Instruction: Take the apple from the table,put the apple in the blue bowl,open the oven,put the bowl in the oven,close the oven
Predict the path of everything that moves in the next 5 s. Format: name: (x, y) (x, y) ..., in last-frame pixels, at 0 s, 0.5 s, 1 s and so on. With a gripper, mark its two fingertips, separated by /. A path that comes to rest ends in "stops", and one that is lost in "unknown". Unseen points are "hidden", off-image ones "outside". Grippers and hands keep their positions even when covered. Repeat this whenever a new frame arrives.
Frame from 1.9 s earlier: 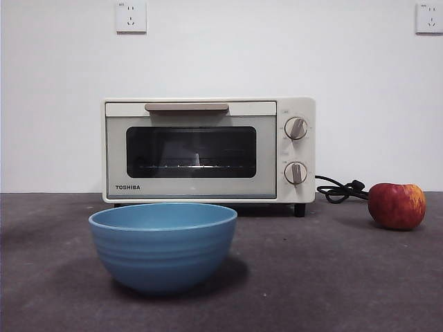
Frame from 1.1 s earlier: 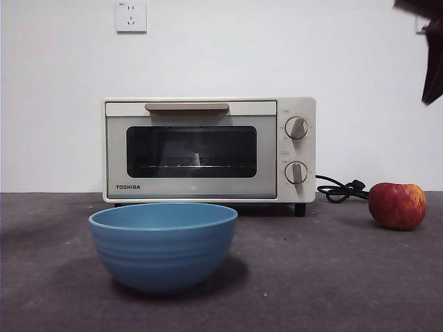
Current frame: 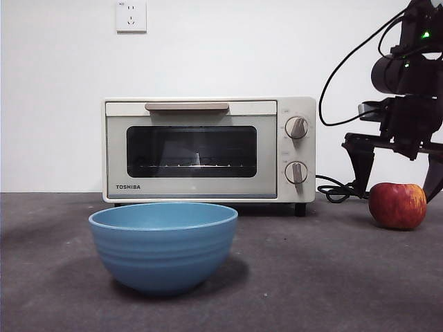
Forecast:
red apple: (397, 206) (396, 205) (279, 133) (199, 116) (182, 165) (171, 192) (158, 221) (161, 237) stops
left gripper: outside outside outside (1, 92)/(4, 89) (12, 94)/(17, 91) (30, 93)/(37, 89) (37, 92)/(43, 88) (72, 80)/(77, 75) (152, 67)/(156, 63) (176, 94)/(180, 92) (177, 105)/(181, 103)
right gripper: (361, 197)/(424, 203) (368, 207)/(424, 207) (244, 131)/(309, 143) (158, 114)/(232, 128) (138, 168)/(219, 174) (124, 196)/(211, 200) (106, 218)/(201, 223) (176, 143)/(246, 154) (372, 77)/(401, 88) outside outside

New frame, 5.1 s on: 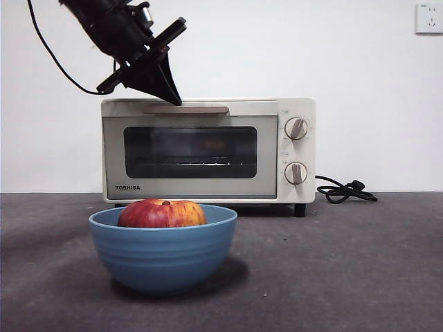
red apple: (161, 237) (161, 237) (161, 237) (161, 237) (161, 237) (161, 237) (161, 237) (161, 237) (161, 208) (178, 150) (205, 133)
blue bowl: (163, 247) (163, 247) (163, 247) (163, 247) (163, 247) (163, 247) (163, 247) (163, 247) (162, 219) (177, 161) (202, 141)
oven door with glass window: (190, 151) (188, 152) (186, 157) (181, 179) (180, 192) (180, 204) stops
left gripper: (177, 106)/(181, 103) (194, 116)/(197, 113) (178, 130)/(182, 127) (157, 180)/(162, 176) (159, 196)/(163, 193) (153, 155)/(158, 152) (84, 53)/(90, 49) outside outside outside outside
right gripper: outside outside outside outside outside outside (306, 138)/(325, 147) (222, 189)/(257, 202) (218, 203)/(235, 210) (224, 152)/(229, 155) (237, 137)/(241, 141)

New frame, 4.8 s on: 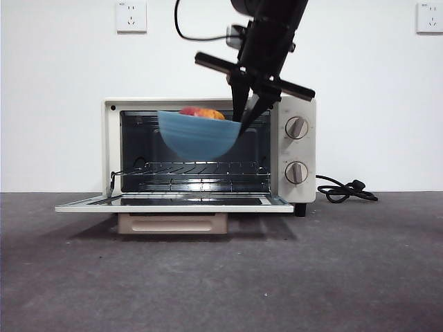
red apple: (201, 127) (209, 140) (220, 142) (227, 144) stops
blue bowl: (199, 136) (206, 147) (217, 150) (225, 152) stops
left gripper: outside outside outside outside outside outside outside outside (19, 57)/(27, 53) (22, 105)/(28, 100) (25, 195)/(31, 190)
right gripper: (235, 132)/(239, 136) (239, 144)/(242, 147) (249, 144)/(252, 147) (254, 145)/(264, 148) (250, 145)/(276, 151) (253, 137)/(282, 142) (257, 93)/(285, 97) (262, 45)/(291, 48) outside outside (403, 1)/(408, 5)

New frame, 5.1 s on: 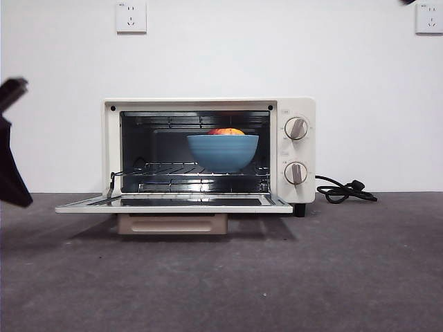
oven door with glass window: (180, 204) (180, 204) (180, 204) (180, 199) (186, 156) (191, 150) stops
left gripper: (26, 207)/(32, 202) (51, 233)/(55, 228) (54, 230)/(58, 226) (62, 216)/(66, 212) (100, 143)/(104, 140) (130, 83)/(133, 81) (145, 21)/(149, 17) outside outside outside outside
right gripper: (403, 1)/(408, 5) (370, 38)/(374, 44) (370, 38)/(374, 44) (367, 36)/(372, 43) (363, 34)/(368, 40) (365, 35)/(370, 41) (386, 48)/(391, 54) (404, 53)/(409, 59) stops

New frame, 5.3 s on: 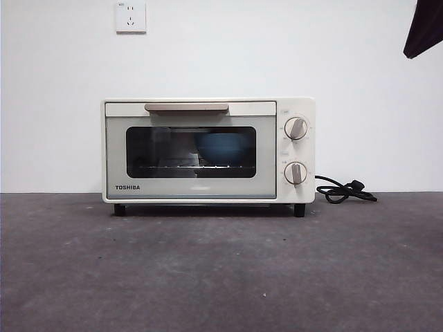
right gripper: (404, 53)/(409, 59) (404, 52)/(409, 58) (415, 34)/(422, 40) outside outside outside outside outside outside outside outside

